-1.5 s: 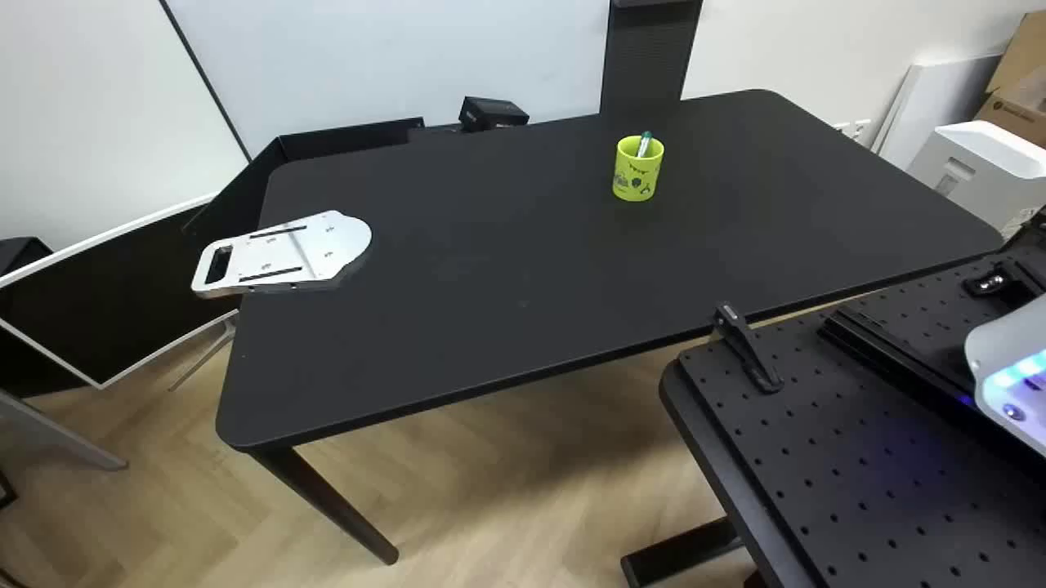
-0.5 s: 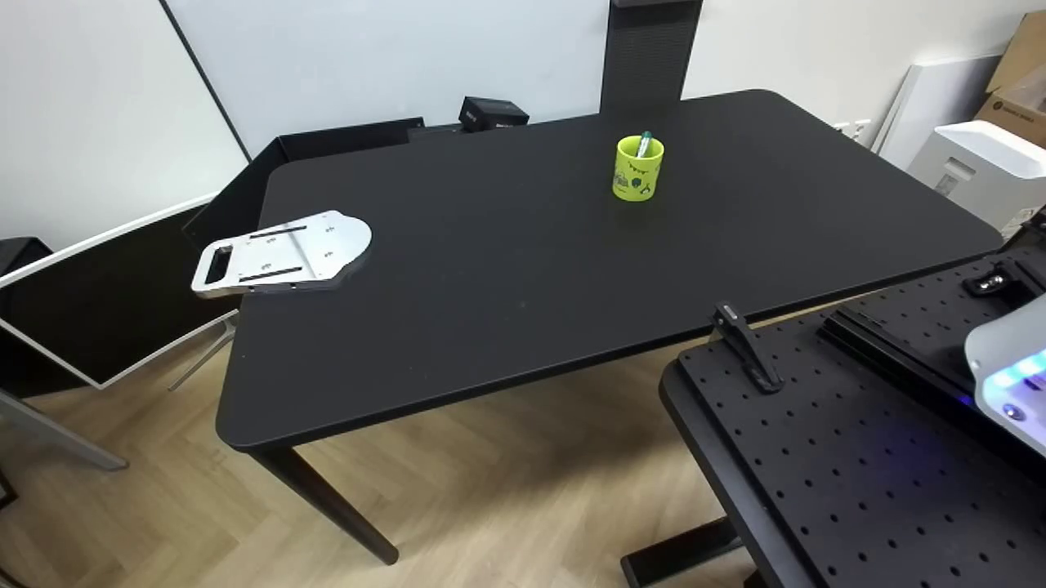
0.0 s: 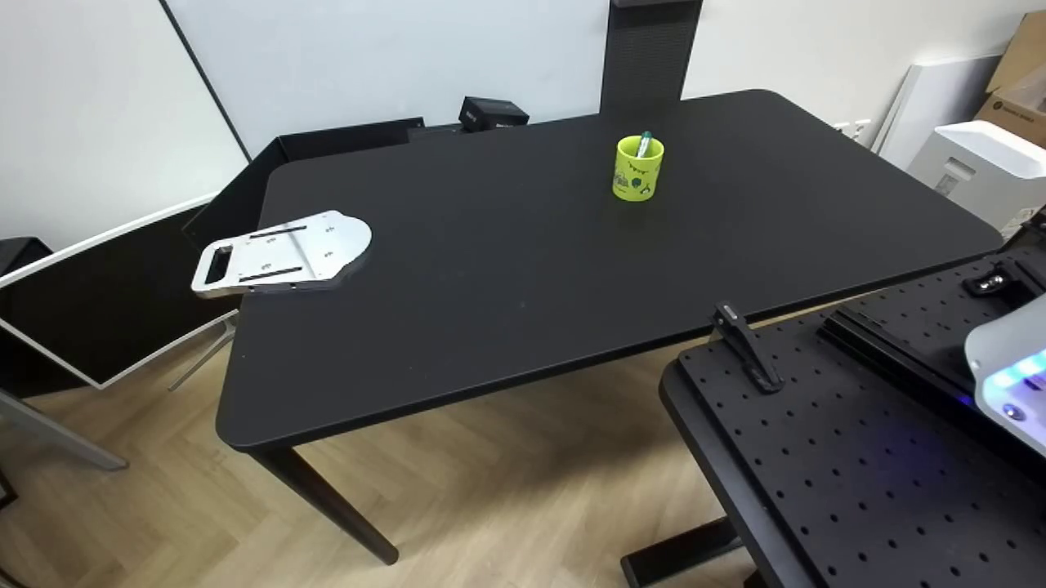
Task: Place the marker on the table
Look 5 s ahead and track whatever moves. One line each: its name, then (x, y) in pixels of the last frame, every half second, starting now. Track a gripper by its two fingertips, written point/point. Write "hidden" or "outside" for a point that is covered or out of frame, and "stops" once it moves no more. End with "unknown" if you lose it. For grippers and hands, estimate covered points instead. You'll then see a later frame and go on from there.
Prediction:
gripper: outside outside outside outside outside outside outside outside outside (703, 1)/outside (703, 2)/outside

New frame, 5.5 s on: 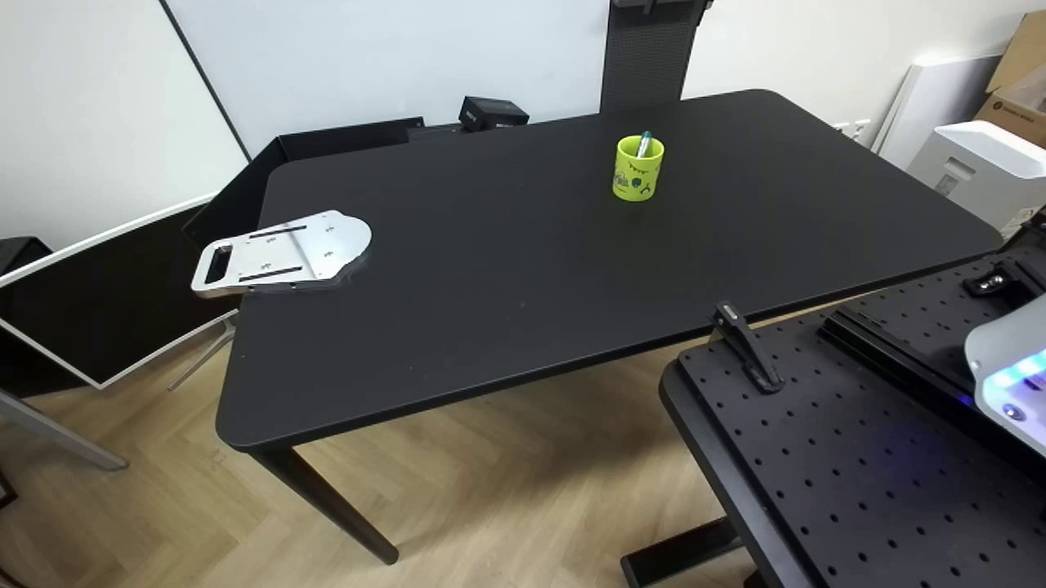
gripper: (693, 25)/(651, 15) (688, 49)/(647, 38) (681, 74)/(641, 61) (680, 94)/(640, 81) (685, 113)/(645, 101) (686, 115)/(647, 103) (681, 121)/(642, 110) (675, 132)/(636, 121) (665, 142)/(644, 136) (658, 141)/(649, 139) (653, 136)/(644, 134)

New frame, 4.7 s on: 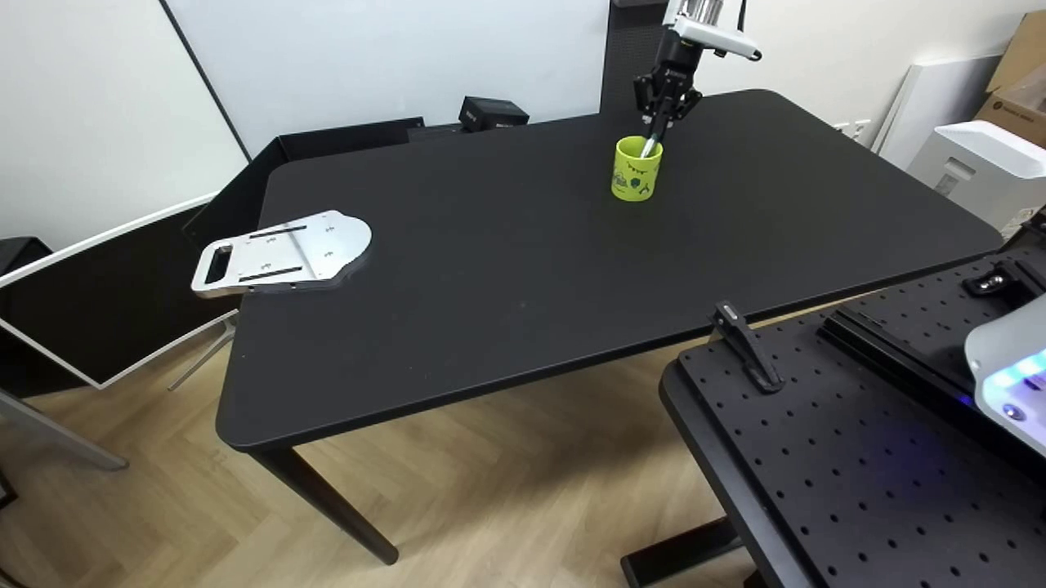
green and white marker: (641, 160) (636, 150) (634, 137) (643, 119) (659, 105) (683, 100) (716, 114) (734, 142) (733, 161) (726, 164) (719, 167)
gripper: (657, 140)/(648, 138) (652, 130)/(642, 127) (650, 116)/(640, 114) (659, 95)/(648, 93) (674, 78)/(663, 77) (696, 72)/(684, 72) (730, 89)/(718, 89) (744, 121)/(733, 122) (744, 147)/(733, 147) (740, 158)/(729, 158) (720, 155)/(710, 155)

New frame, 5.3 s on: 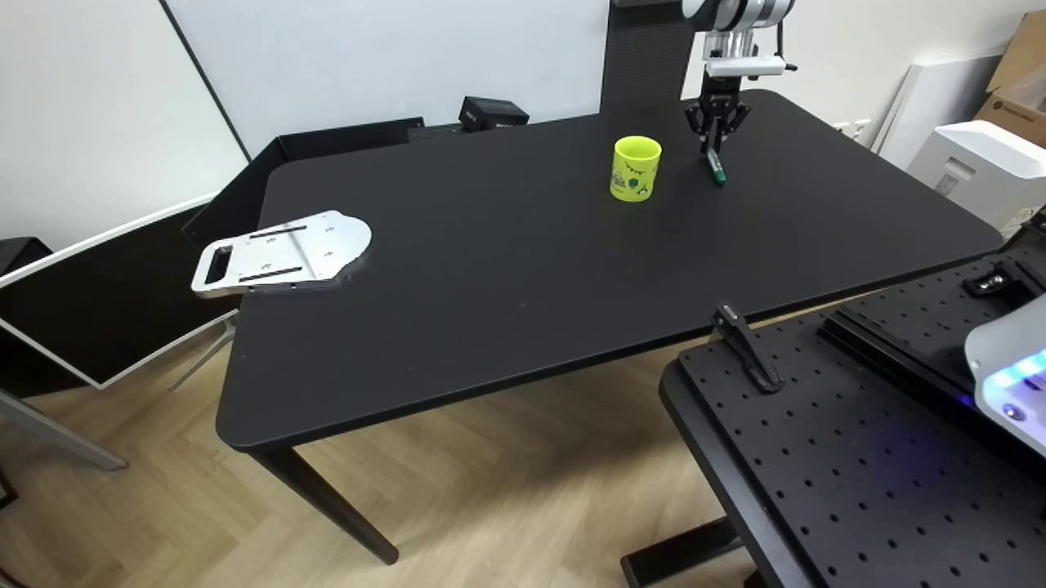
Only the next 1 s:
gripper: (715, 153)/(705, 153) (719, 144)/(690, 145) (706, 120)/(669, 120)

